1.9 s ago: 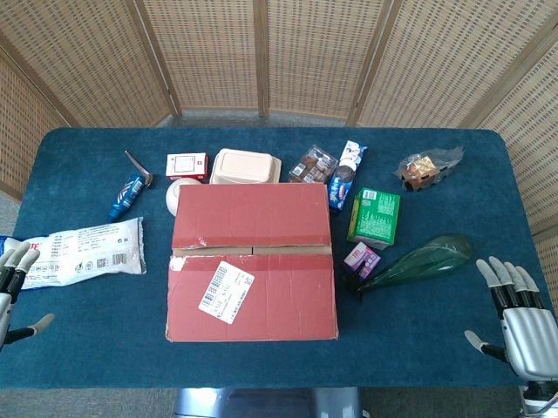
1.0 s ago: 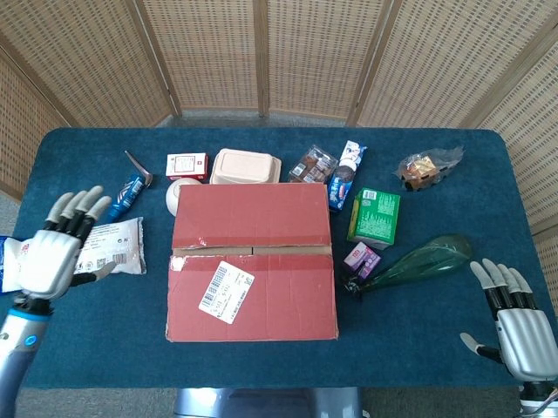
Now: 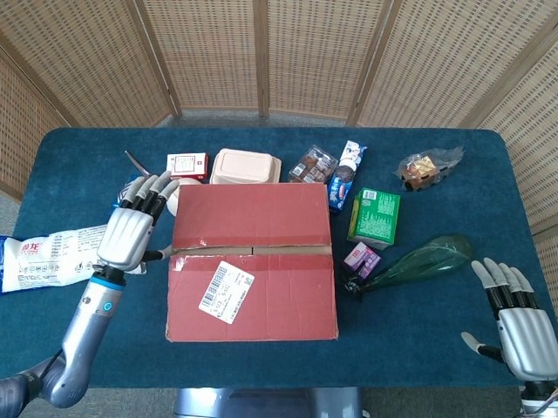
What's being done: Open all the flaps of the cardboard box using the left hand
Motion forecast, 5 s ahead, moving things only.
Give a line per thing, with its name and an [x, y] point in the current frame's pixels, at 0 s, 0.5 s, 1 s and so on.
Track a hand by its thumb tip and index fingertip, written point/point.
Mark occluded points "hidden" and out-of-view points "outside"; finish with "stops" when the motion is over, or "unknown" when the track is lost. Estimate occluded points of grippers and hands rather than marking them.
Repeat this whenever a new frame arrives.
red cardboard box: [253, 264] [253, 263] [253, 253] [253, 235] [253, 238] [253, 241] stops
left hand: [177, 248]/[178, 182] [184, 221]/[179, 149] [202, 182]/[201, 109] [220, 149]/[225, 79] [218, 160]/[225, 91] [196, 201]/[202, 142] [194, 244]/[208, 187] [204, 267]/[220, 206] [205, 290]/[231, 227] [193, 319]/[238, 248] [182, 347]/[241, 271]
right hand: [462, 334]/[473, 262] [459, 335]/[467, 264] [458, 333]/[466, 263] [462, 327]/[472, 257] [460, 326]/[470, 256] [456, 327]/[464, 257] [452, 327]/[459, 259] stops

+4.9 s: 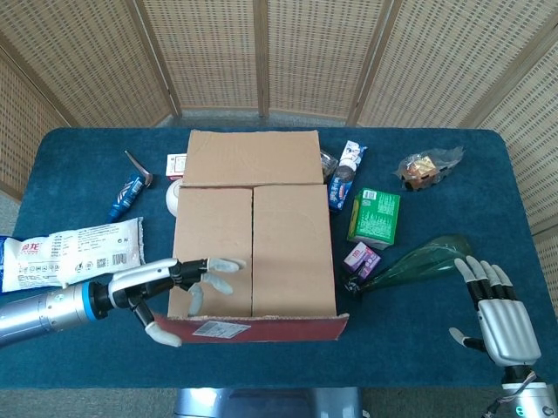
red cardboard box: [253, 241] [252, 263] [252, 276] [253, 271] stops
left hand: [180, 344]/[240, 267] [190, 363]/[250, 291] [200, 372]/[258, 303] [208, 323]/[245, 253] [225, 284]/[251, 221] [238, 274]/[266, 216] [249, 268]/[280, 214] [257, 260]/[289, 206] [272, 247]/[304, 188] [314, 237]/[352, 175] [332, 231]/[367, 166]
right hand: [450, 329]/[455, 259] [450, 329]/[456, 259] [451, 328]/[457, 259] [450, 328]/[456, 259] [451, 328]/[457, 259] [452, 328]/[459, 258] [452, 328]/[459, 258] [453, 328]/[461, 258] [455, 328]/[463, 257] stops

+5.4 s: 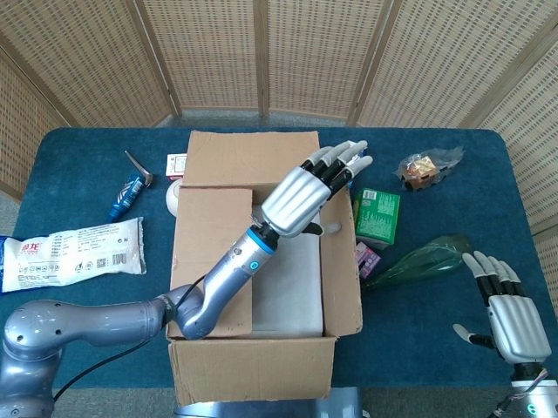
red cardboard box: [261, 271] [279, 269] [275, 269] [274, 269] [274, 269] [274, 269] [274, 269] [274, 269] [274, 269] [267, 268] [264, 267]
left hand: [340, 226]/[372, 159] [362, 233]/[397, 169] [323, 251]/[364, 193] [277, 263]/[307, 221] [274, 268]/[272, 247] [285, 276]/[266, 254] [282, 281]/[262, 260] [278, 284]/[259, 262] [273, 283]/[254, 262] [262, 280]/[242, 255] [250, 275]/[229, 251]

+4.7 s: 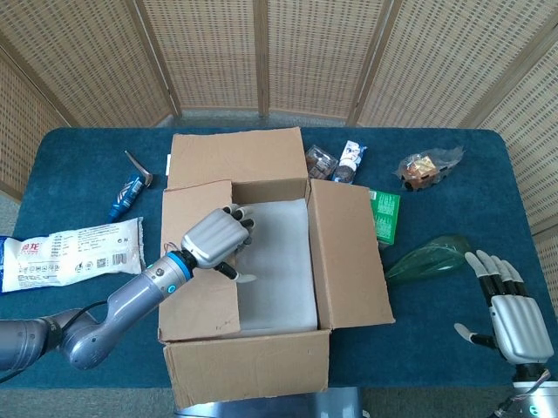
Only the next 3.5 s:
red cardboard box: [264, 267] [264, 267] [264, 267] [261, 267] [249, 266] [244, 267] stops
left hand: [256, 278]/[237, 253] [246, 273]/[223, 250] [230, 274]/[203, 249] [198, 271]/[170, 247] [155, 269]/[124, 249] [113, 270]/[91, 246] [70, 279]/[58, 235] [37, 291]/[25, 225]
right hand: [455, 325]/[466, 253] [453, 326]/[463, 254] [452, 327]/[461, 256] [451, 327]/[460, 257] [449, 329]/[457, 258] [446, 331]/[453, 260] [448, 330]/[455, 259] [453, 327]/[461, 257]

